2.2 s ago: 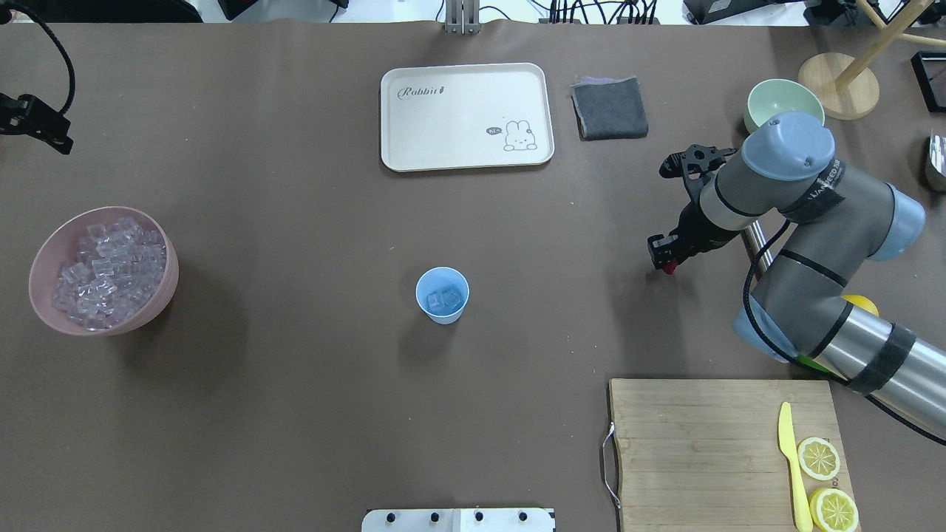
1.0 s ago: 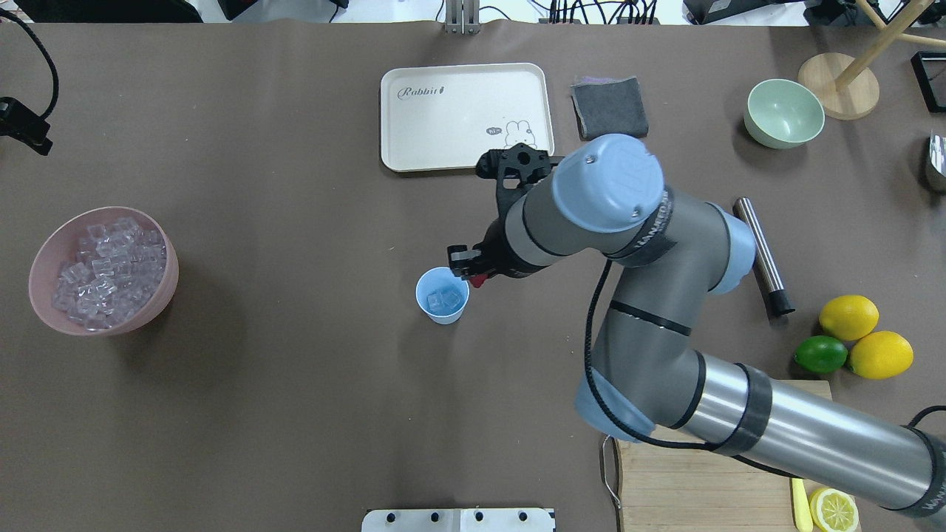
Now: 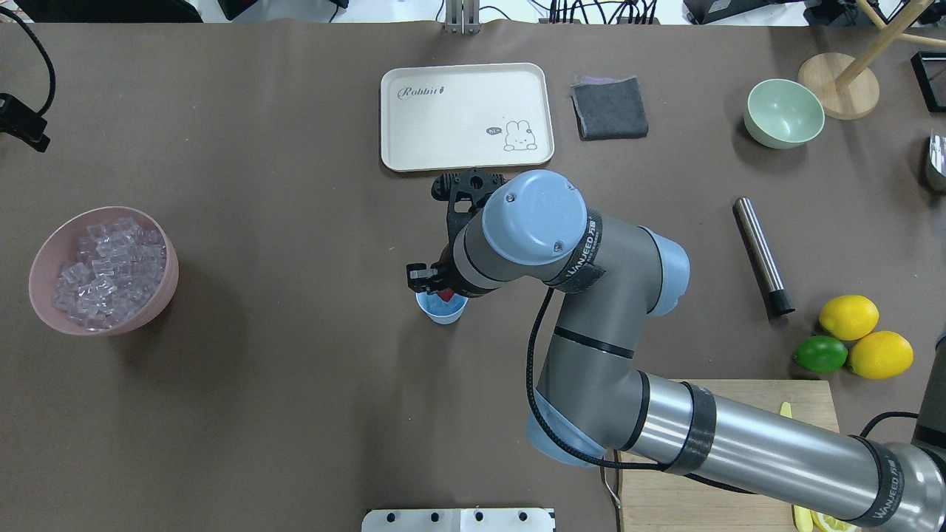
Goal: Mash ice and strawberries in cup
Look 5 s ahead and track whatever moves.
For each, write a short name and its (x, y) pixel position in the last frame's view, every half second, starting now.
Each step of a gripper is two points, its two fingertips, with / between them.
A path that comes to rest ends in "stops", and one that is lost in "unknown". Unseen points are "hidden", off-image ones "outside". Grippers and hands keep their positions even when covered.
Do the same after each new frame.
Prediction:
steel muddler with black tip: (763, 256) (763, 256) (763, 256) (763, 256) (763, 256) (763, 256) (763, 256) (763, 256) (758, 251) (708, 240) (622, 225)
robot's right gripper: (428, 289)/(450, 287) (418, 284)/(469, 281) (505, 220)/(561, 219) (667, 186)/(718, 180) (724, 193)/(771, 187) (737, 205)/(774, 199) (734, 217)/(767, 212) (734, 227)/(759, 223) (734, 230)/(748, 228) (710, 192)/(724, 189) (629, 158)/(645, 154)

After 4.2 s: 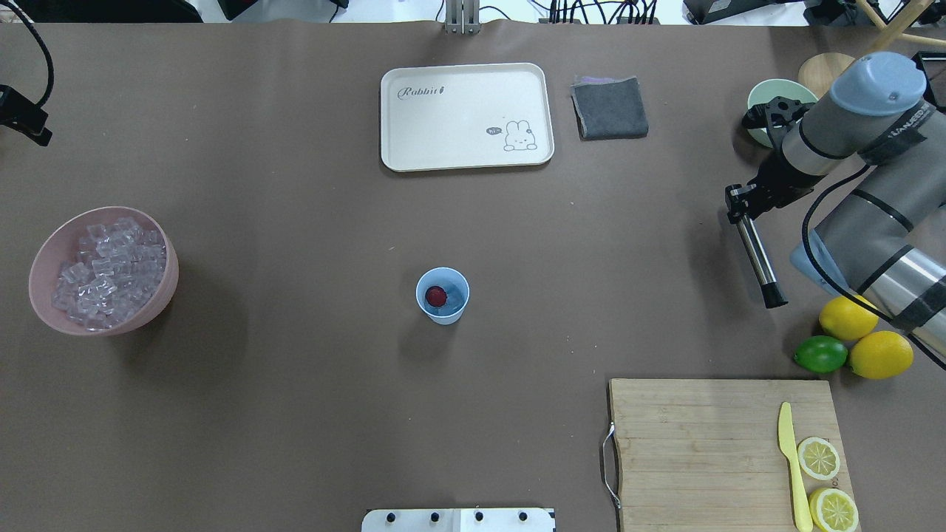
steel muddler with black tip: (755, 248) (670, 233) (584, 218) (518, 212) (467, 215) (417, 217) (414, 225) (422, 234) (425, 239) (427, 244) (423, 229)
robot's right gripper: (728, 221)/(742, 218) (678, 172)/(693, 169) (575, 163)/(590, 158) (469, 179)/(486, 171) (419, 183)/(436, 173) (384, 185)/(401, 175) (391, 192)/(406, 181) (398, 205)/(412, 194) (402, 215)/(416, 204) (404, 218)/(418, 207) (394, 197)/(409, 186)

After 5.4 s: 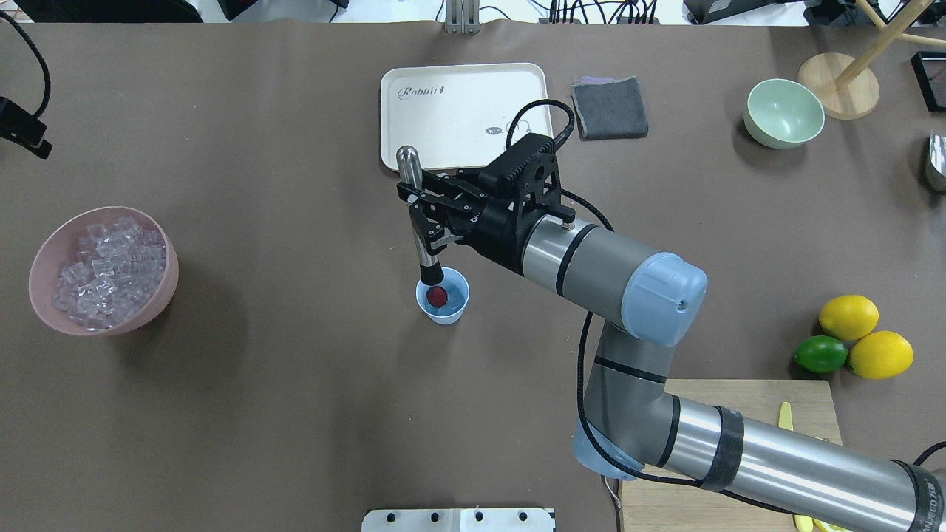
steel muddler with black tip: (420, 216) (426, 239) (428, 239) (440, 186) (548, 141) (689, 158) (767, 211) (783, 243) (785, 253) (785, 253) (777, 255)
robot's left gripper: outside/(44, 151) outside/(44, 151) outside/(43, 151) outside/(44, 148) outside/(47, 143) outside/(51, 137) outside/(51, 136) outside/(50, 135) outside/(51, 134) outside/(56, 132) outside/(58, 130)
robot's right gripper: (396, 189)/(412, 178) (403, 210)/(417, 199) (405, 213)/(419, 202) (408, 151)/(425, 140) (515, 92)/(531, 86) (714, 123)/(728, 121) (772, 187)/(787, 187) (756, 211)/(771, 211) (759, 224)/(774, 224) stops

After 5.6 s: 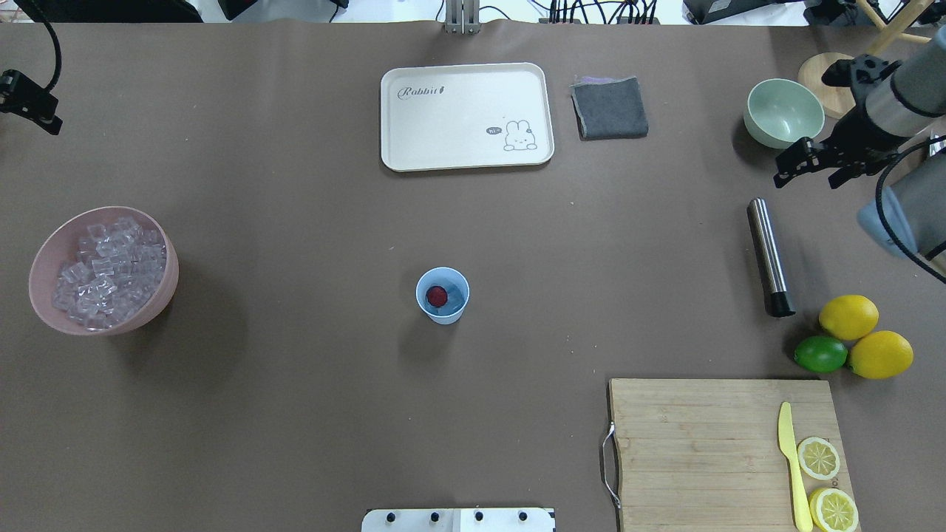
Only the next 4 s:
robot's left gripper: outside/(53, 127) outside outside outside outside outside outside outside outside
robot's right gripper: (774, 187)/(824, 187) (880, 161)/(931, 160) outside outside outside outside outside outside outside

